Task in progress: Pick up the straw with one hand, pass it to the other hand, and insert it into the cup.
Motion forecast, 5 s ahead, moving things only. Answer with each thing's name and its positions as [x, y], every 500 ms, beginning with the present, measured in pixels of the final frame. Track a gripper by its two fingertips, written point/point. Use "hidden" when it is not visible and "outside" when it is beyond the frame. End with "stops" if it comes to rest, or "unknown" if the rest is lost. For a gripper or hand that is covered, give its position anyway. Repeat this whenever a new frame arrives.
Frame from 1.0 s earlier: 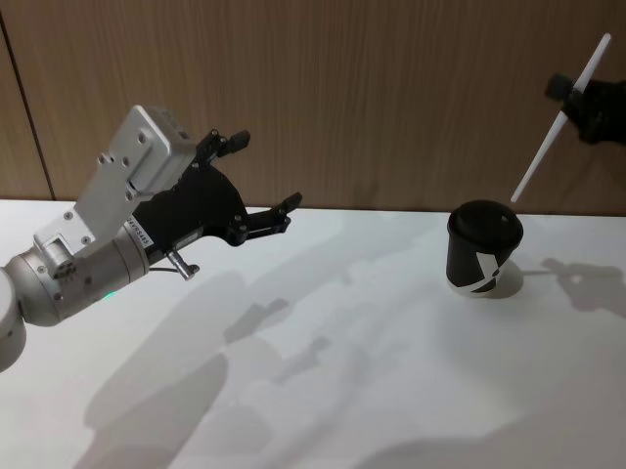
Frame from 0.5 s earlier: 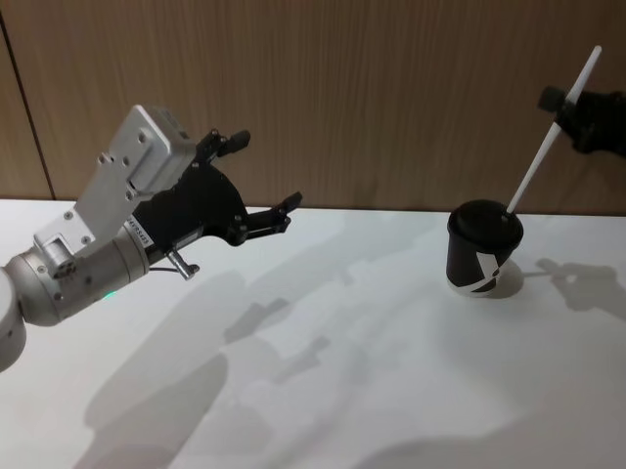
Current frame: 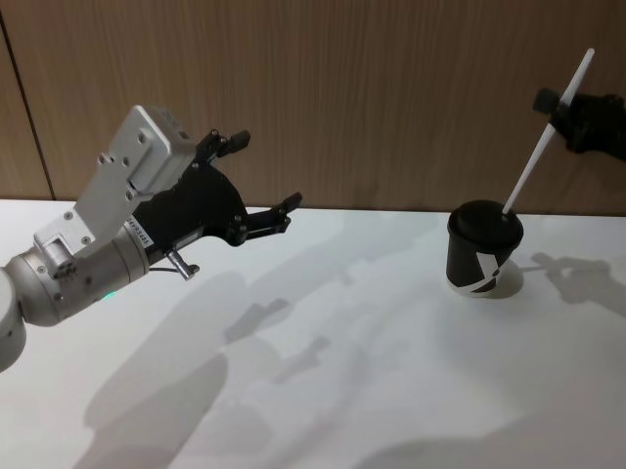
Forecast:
white straw: [549, 131] [544, 136] [541, 138] [513, 203] stops
robot's left gripper: [248, 135]/[297, 196] [248, 135]/[297, 196] [248, 135]/[297, 196] [248, 135]/[297, 196] [248, 135]/[297, 196] [243, 116]/[294, 175] [246, 84]/[300, 144] [262, 62]/[316, 125] [279, 66]/[330, 132] [296, 92]/[342, 160] [303, 100]/[347, 167]
robot's right gripper: [537, 96]/[539, 95] [533, 101]/[534, 100] [530, 104]/[531, 103] [517, 109]/[532, 97] [509, 116]/[540, 92] [504, 110]/[543, 84] [498, 107]/[544, 77] [496, 109]/[545, 69] [489, 114]/[539, 69] [490, 106]/[542, 60] [488, 102]/[540, 56]

